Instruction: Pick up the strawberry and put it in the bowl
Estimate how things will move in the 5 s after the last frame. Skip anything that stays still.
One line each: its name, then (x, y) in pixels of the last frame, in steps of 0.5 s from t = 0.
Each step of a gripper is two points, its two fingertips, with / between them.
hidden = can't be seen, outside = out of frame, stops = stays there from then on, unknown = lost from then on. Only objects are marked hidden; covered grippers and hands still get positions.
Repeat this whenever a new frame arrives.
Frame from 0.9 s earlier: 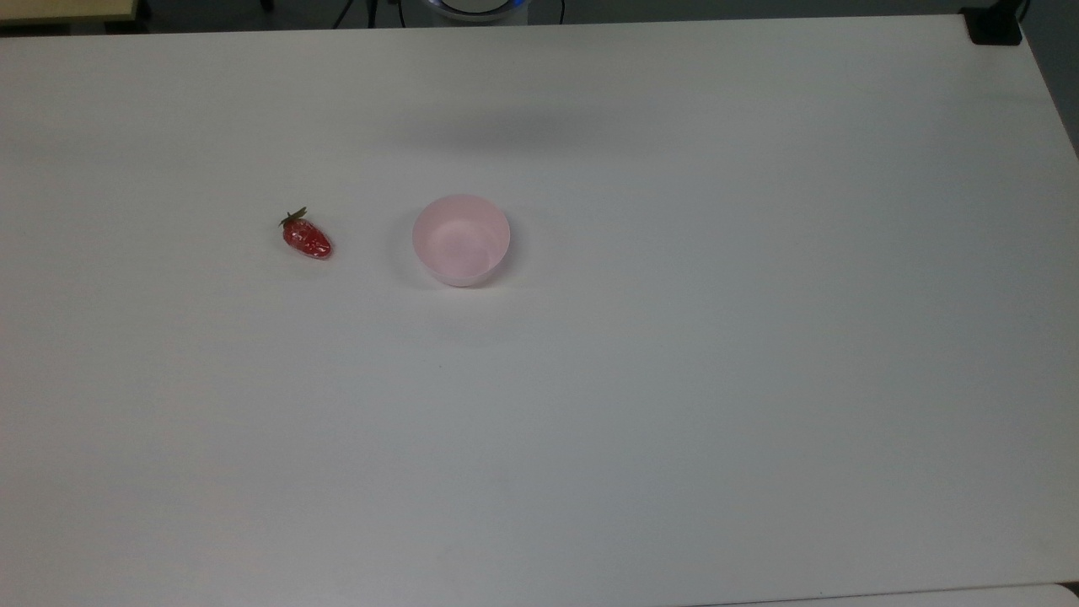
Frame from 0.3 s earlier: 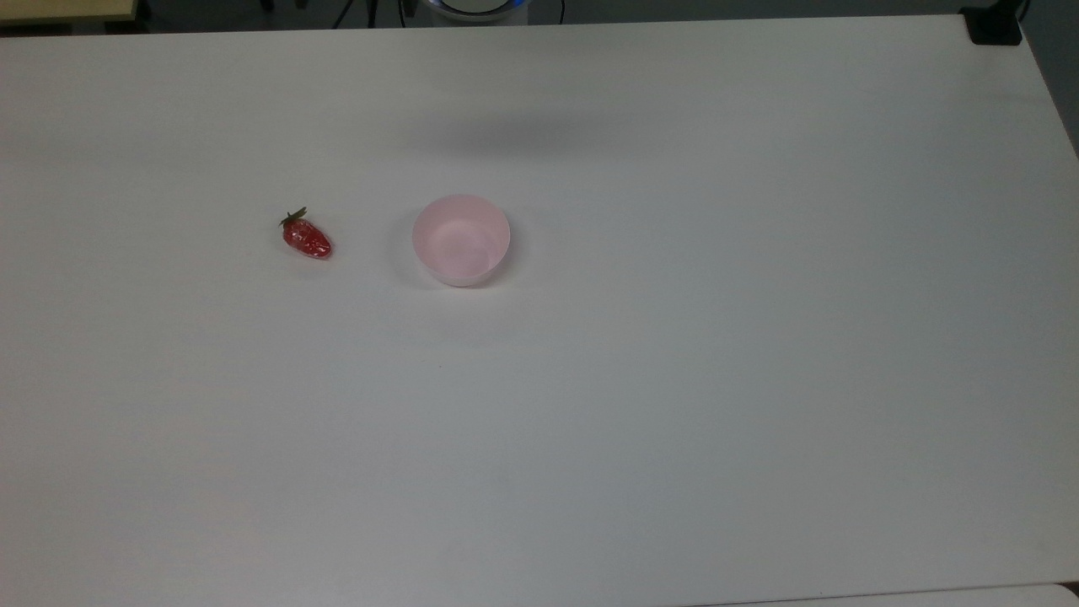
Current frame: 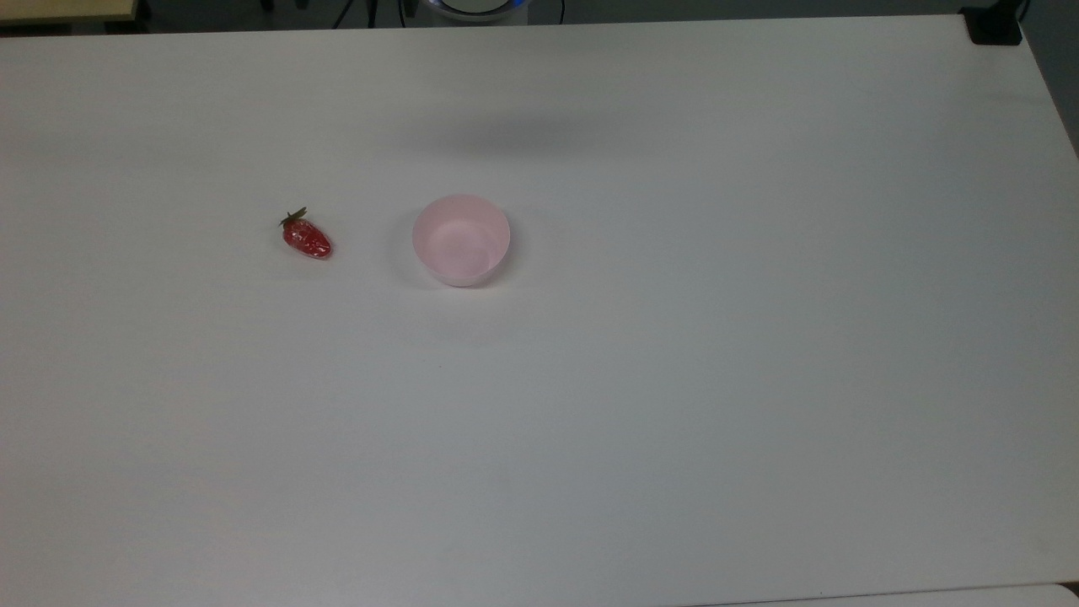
red strawberry: (307, 236) (307, 236) (307, 236) (307, 236) (307, 236) (317, 232) (328, 223) (351, 207) (440, 210) (464, 239) (454, 251)
gripper: (314, 1)/(420, 10) (289, 29)/(397, 30) (207, 123)/(301, 103) (250, 205)/(323, 178) (260, 247)/(330, 225) (289, 258)/(330, 248) (314, 240)/(343, 233) (332, 225)/(362, 218) (445, 230)/(475, 223) (459, 248)/(496, 239) (419, 237)/(500, 227)

